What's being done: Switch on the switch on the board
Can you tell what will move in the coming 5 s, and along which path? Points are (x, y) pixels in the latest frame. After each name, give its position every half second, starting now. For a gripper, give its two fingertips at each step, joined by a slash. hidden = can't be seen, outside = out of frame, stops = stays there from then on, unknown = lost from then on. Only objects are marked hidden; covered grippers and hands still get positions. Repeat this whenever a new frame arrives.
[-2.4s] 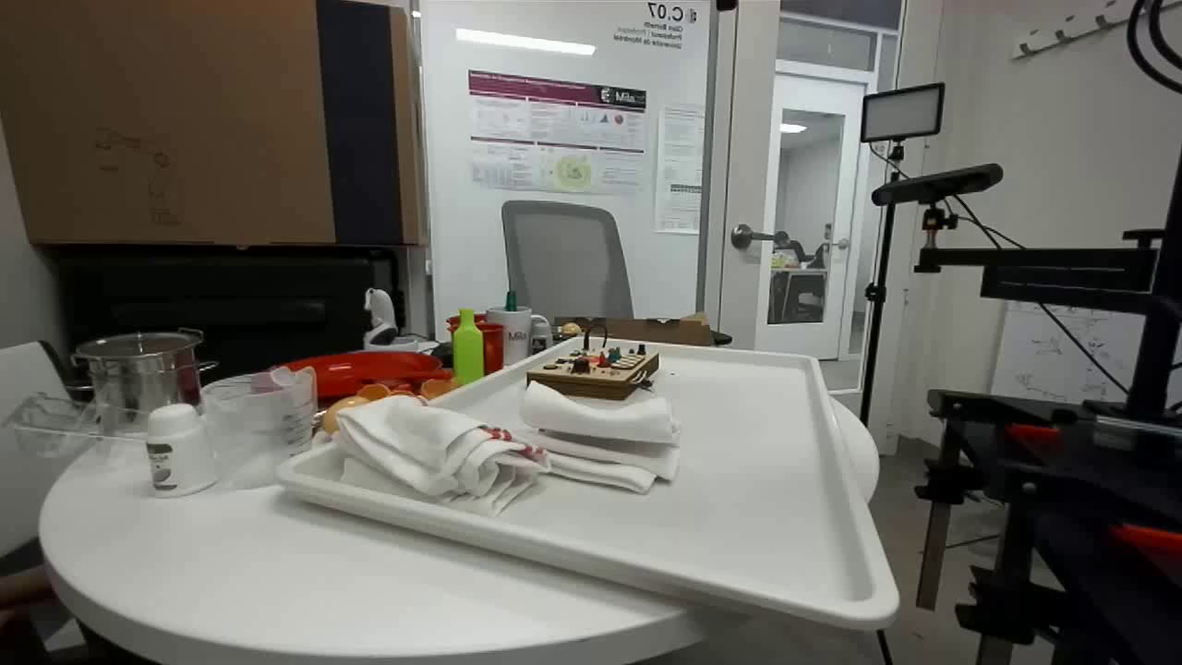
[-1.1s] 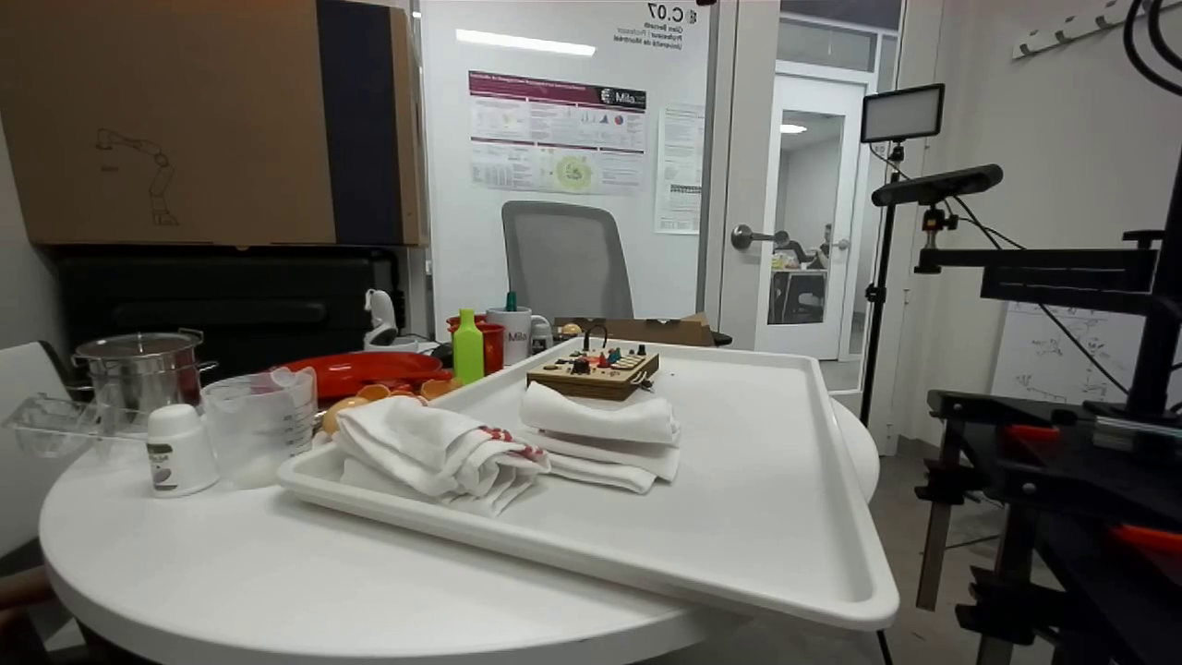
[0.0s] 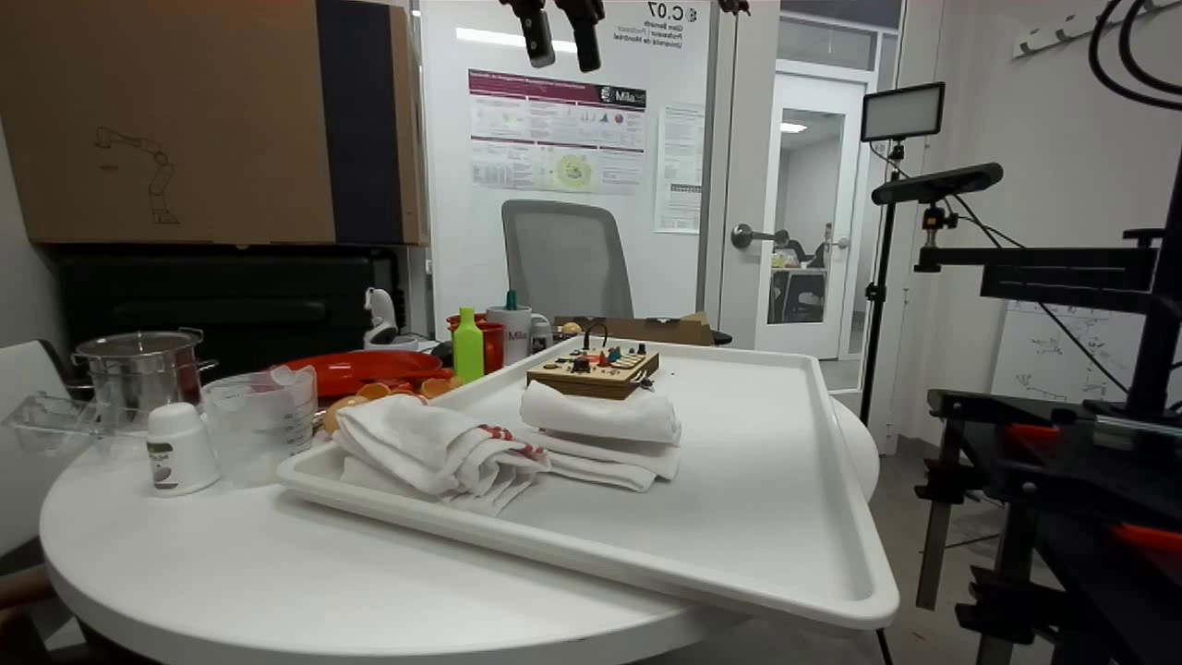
gripper: (590, 73)/(546, 71) (638, 84)/(587, 96) (616, 88)/(563, 97) (624, 173)/(580, 189) (642, 248)/(608, 258) (648, 265)/(616, 276) (630, 269)/(602, 279) (619, 291)/(595, 301) (589, 304)/(570, 313) (576, 316)/(557, 326) (567, 318)/(548, 328)

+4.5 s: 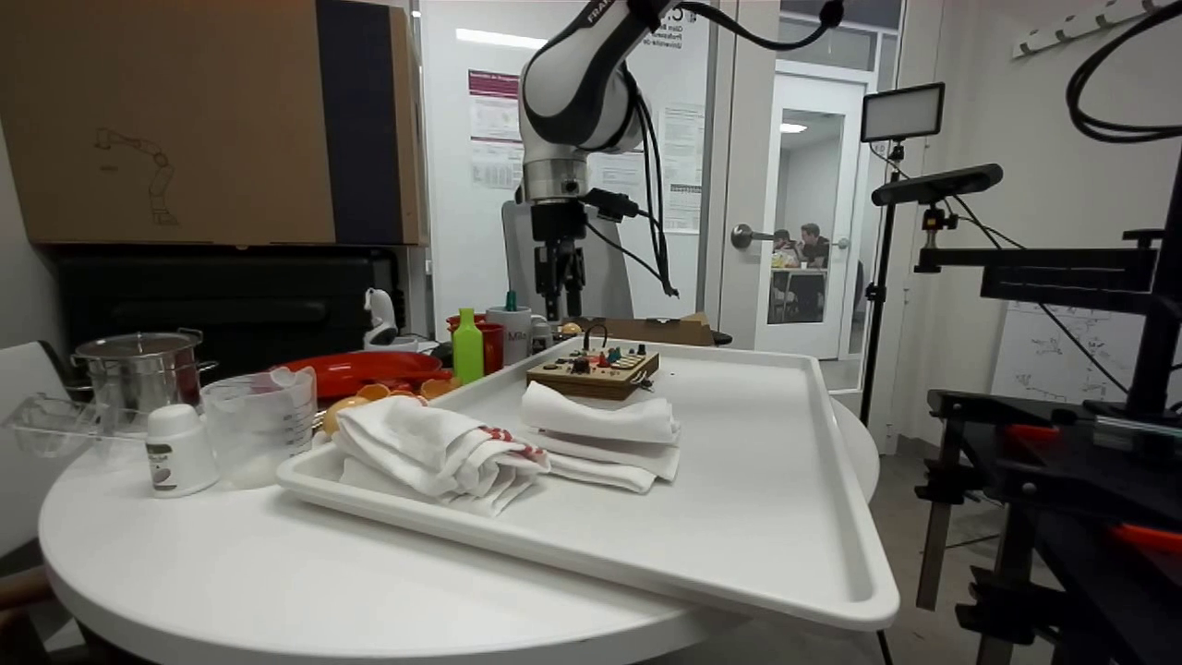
gripper: (575, 317)/(556, 327) (567, 318)/(548, 327) (570, 328)/(552, 339) (569, 345)/(557, 353) (562, 349)/(560, 351) (557, 356)/(557, 356) (553, 358)/(553, 359) stops

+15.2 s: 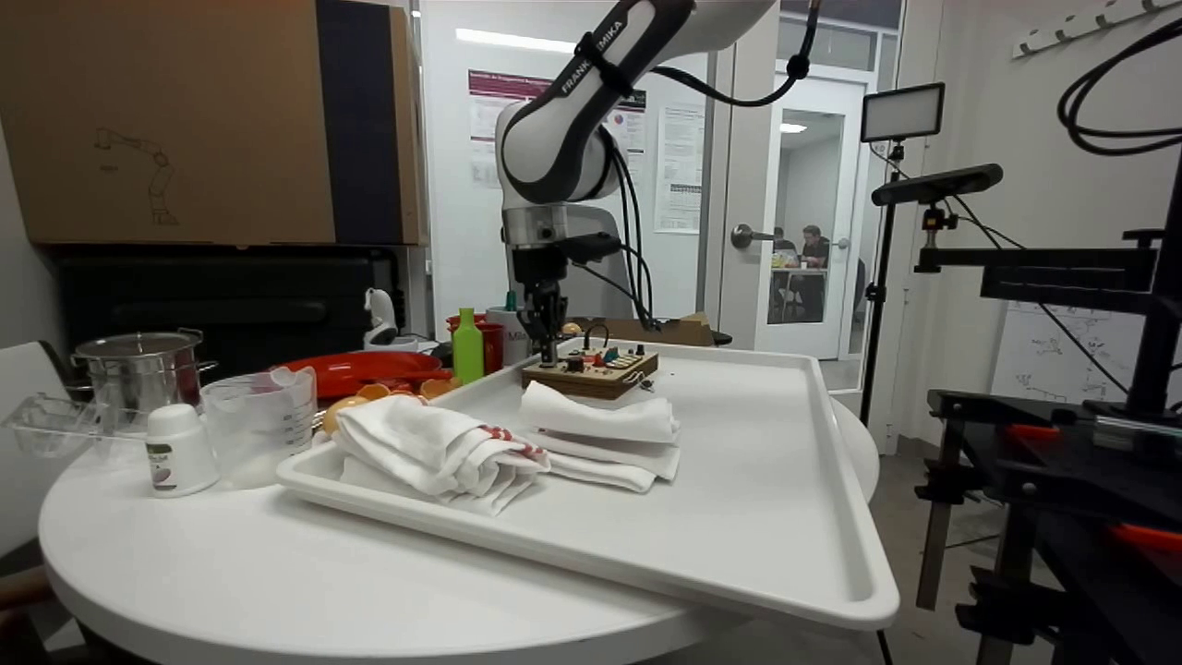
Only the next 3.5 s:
gripper: (551, 365)/(551, 365) (549, 363)/(549, 364) (539, 323)/(538, 323) (530, 290)/(530, 290) (544, 278)/(543, 278) (544, 253)/(531, 256) stops

